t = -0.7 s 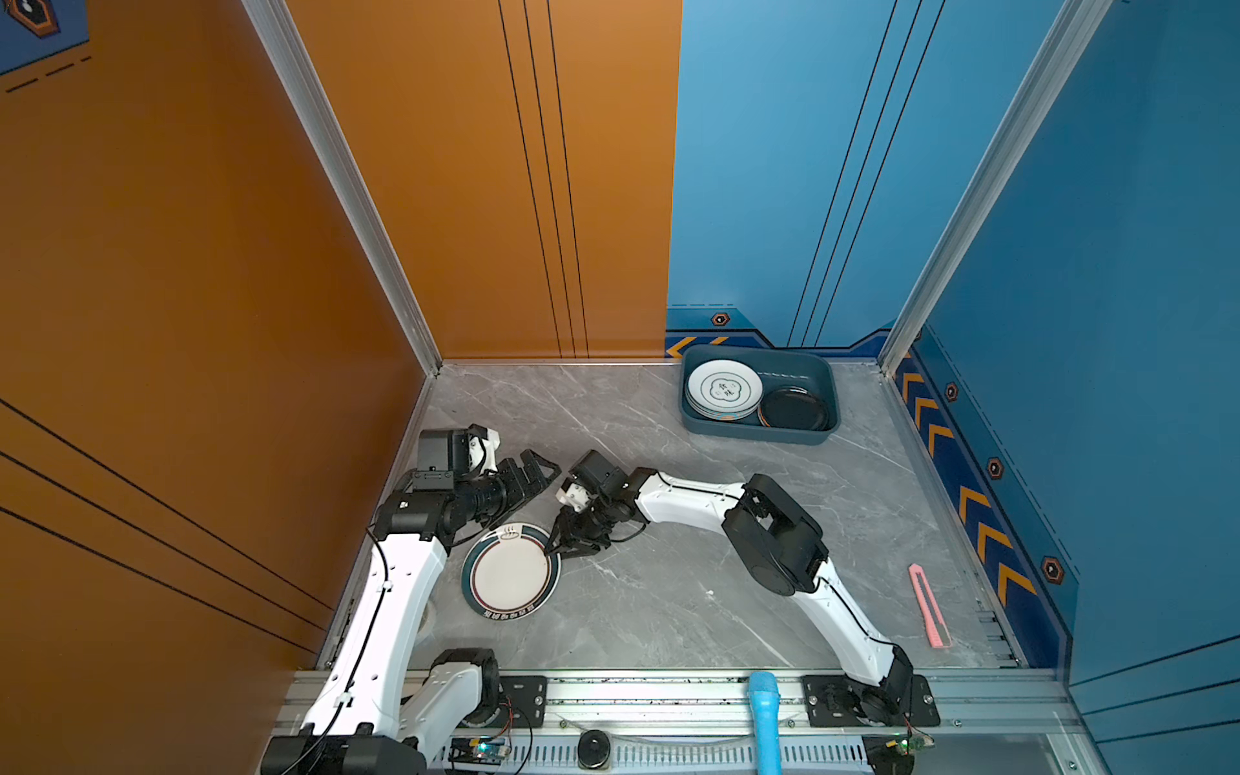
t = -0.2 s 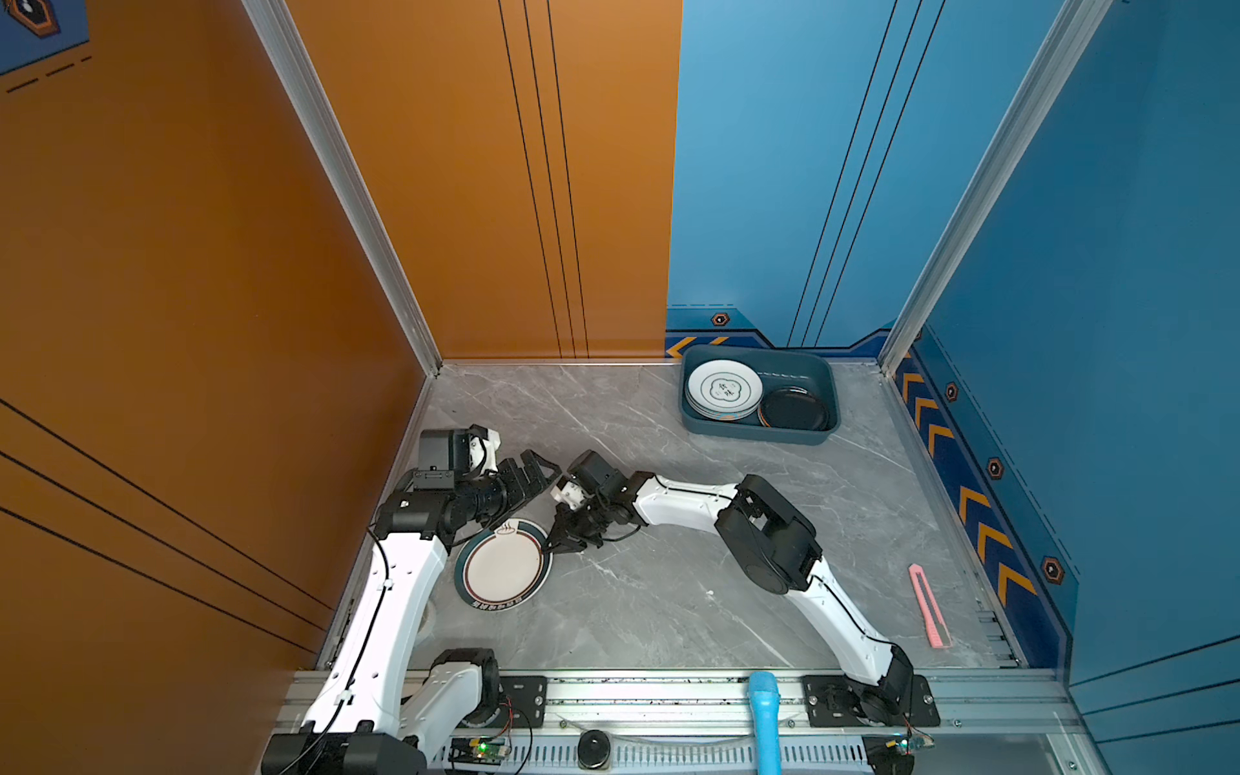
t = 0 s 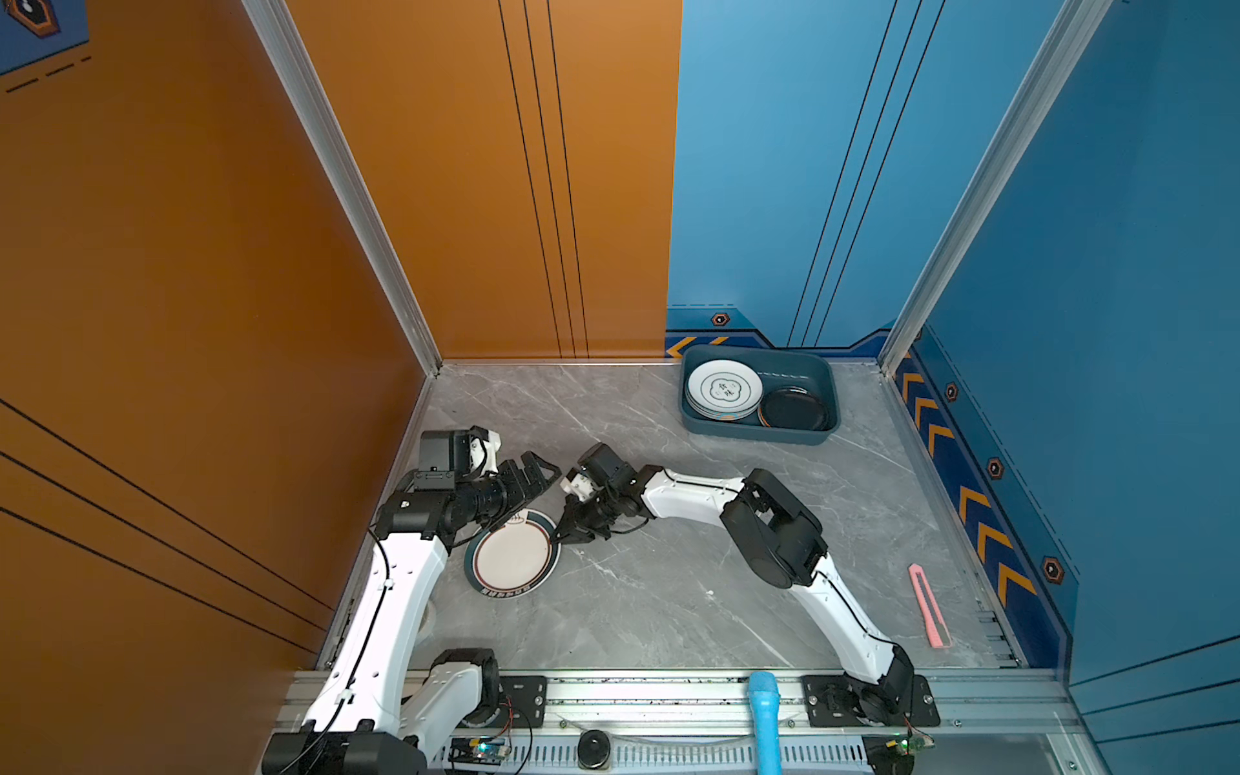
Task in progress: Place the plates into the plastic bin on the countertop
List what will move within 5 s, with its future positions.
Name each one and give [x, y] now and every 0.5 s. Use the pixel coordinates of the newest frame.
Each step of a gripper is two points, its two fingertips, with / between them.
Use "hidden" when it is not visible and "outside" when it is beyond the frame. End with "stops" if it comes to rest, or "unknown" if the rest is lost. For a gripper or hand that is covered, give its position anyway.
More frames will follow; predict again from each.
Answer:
white plate with dark green rim: [512, 554] [552, 510] [593, 466] [598, 454] [597, 446] [599, 442] [615, 439] [652, 420] [728, 386] stops
robot's left gripper: [524, 501]/[559, 473] [525, 497]/[559, 469] [535, 483]/[565, 454] [550, 468]/[574, 443] [564, 451]/[572, 440] [570, 443]/[571, 441] [587, 442]/[588, 440] [590, 458]/[609, 434] [585, 459]/[609, 435] [585, 463]/[609, 438] [580, 448]/[604, 422]
robot's right gripper: [553, 540]/[554, 541] [608, 477]/[609, 477] [638, 452]/[639, 453] [637, 453]/[638, 454] [635, 446]/[636, 446] [638, 445]/[641, 447] [638, 441]/[640, 443] [657, 427]/[658, 429] [747, 391]/[749, 393] stops

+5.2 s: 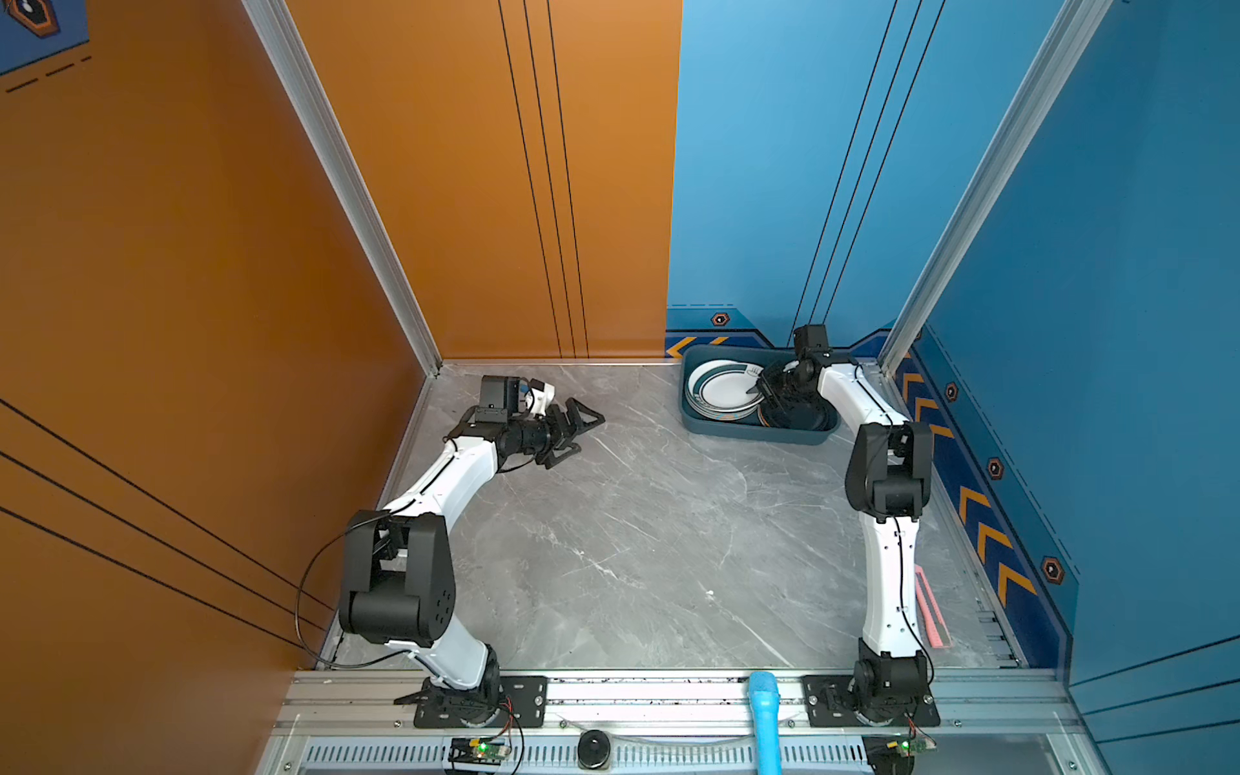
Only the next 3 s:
robot's left gripper: [580, 446]/[603, 420] [576, 443]/[599, 416] [573, 436]/[594, 408] [555, 445]/[582, 420] [486, 481]/[530, 464] [469, 479]/[515, 467] [487, 472]/[533, 469]
robot's right gripper: [749, 392]/[753, 399] [745, 388]/[753, 401] [758, 388]/[769, 401] [775, 368]/[803, 391] [824, 433]/[874, 450] [824, 451]/[874, 463] [833, 450]/[883, 466]

